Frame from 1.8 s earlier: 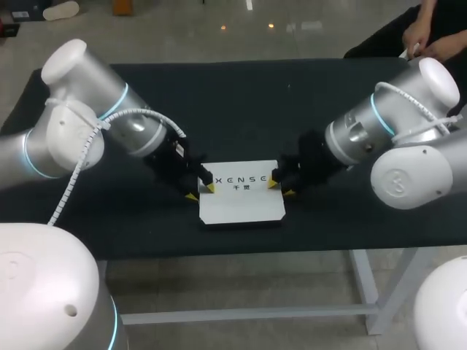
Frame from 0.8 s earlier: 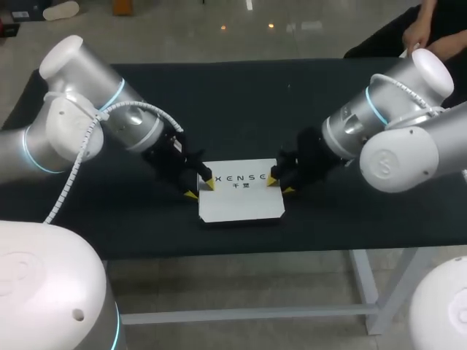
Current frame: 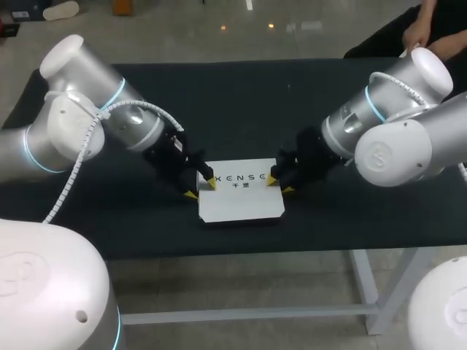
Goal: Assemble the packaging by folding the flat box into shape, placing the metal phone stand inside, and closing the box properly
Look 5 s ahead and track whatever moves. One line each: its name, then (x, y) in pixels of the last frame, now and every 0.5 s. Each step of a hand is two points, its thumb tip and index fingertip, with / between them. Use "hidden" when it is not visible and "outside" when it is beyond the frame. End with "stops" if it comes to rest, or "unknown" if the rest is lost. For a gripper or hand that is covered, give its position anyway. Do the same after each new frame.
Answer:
white cardboard box: (241, 191) (241, 191) (241, 191) (241, 191) (242, 189) (241, 187) (241, 185) (241, 184) (240, 183) stops
hand on the right: (421, 52)/(426, 60) (421, 52)/(426, 60) (423, 10)/(433, 19) outside outside outside outside outside (421, 11)/(428, 17) (424, 27)/(430, 34) (428, 47)/(431, 55)
robot's left gripper: (202, 188) (202, 188) (202, 188) (202, 188) (202, 187) (202, 183) (200, 181) (200, 179) (200, 178) (199, 176) (199, 174)
robot's right gripper: (279, 185) (279, 185) (279, 185) (279, 185) (279, 183) (280, 181) (279, 178) (279, 176) (279, 174) stops

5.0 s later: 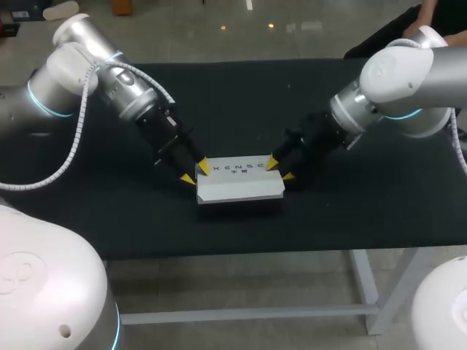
white stick with blue tip: hidden hidden hidden hidden hidden (365, 51) (324, 29) (320, 9) (305, 6) (284, 7) (305, 16)
hand on the left: (415, 49)/(406, 52) (415, 49)/(406, 52) (415, 49)/(406, 52) (414, 48)/(405, 51) (411, 46)/(402, 49) (405, 41)/(395, 44) (399, 33)/(389, 36) (401, 28)/(392, 31) outside outside outside
robot's left gripper: (199, 174) (197, 173) (197, 173) (196, 172) (195, 172) (196, 172) (196, 171) (196, 169) (196, 167) (196, 164) (196, 163)
robot's right gripper: (278, 172) (278, 171) (278, 171) (279, 171) (279, 170) (279, 169) (278, 167) (278, 165) (277, 164) (278, 162) (278, 160)

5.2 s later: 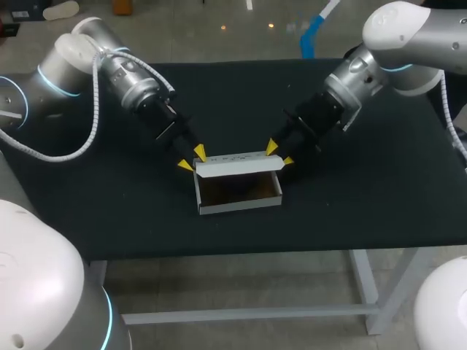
white stick with blue tip: (320, 20) hidden (371, 3) hidden hidden hidden (393, 1) (394, 1) hidden hidden hidden

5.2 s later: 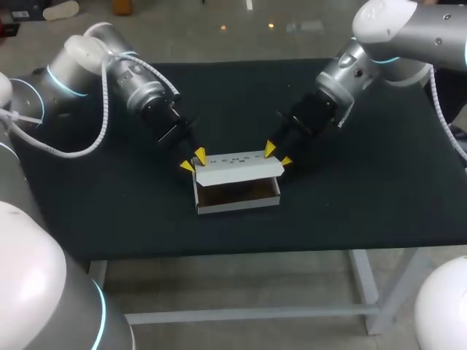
robot's right gripper: (276, 160) (275, 157) (275, 155) (273, 152) (271, 151) (271, 151) (270, 151) (269, 153) (269, 155) (270, 158) (271, 159)

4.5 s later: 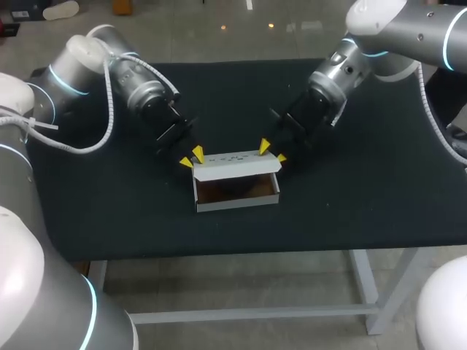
white stick with blue tip: hidden (407, 1) (406, 1) (405, 1) (405, 1) (405, 1) (407, 2) (418, 2) (428, 3) (434, 3) (433, 3)
robot's left gripper: (195, 162) (195, 163) (194, 164) (190, 157) (182, 149) (189, 141) (195, 138) (197, 139) (203, 146) (204, 147) (206, 156)

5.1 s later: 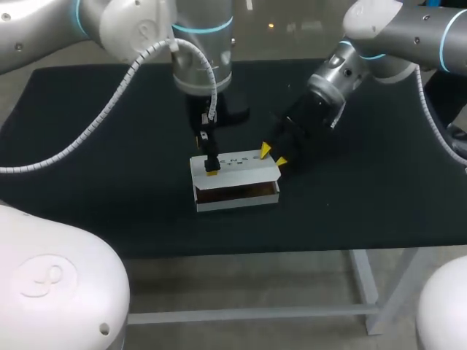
white stick with blue tip: (433, 3) (433, 3) (430, 3) (405, 1) (417, 2) (451, 3) (463, 4) (464, 4) (464, 4) (457, 3) (448, 3)
robot's left gripper: (207, 156) (213, 158) (214, 167) (215, 169) (218, 171) (218, 172) (219, 173) (221, 171) (221, 170) stops

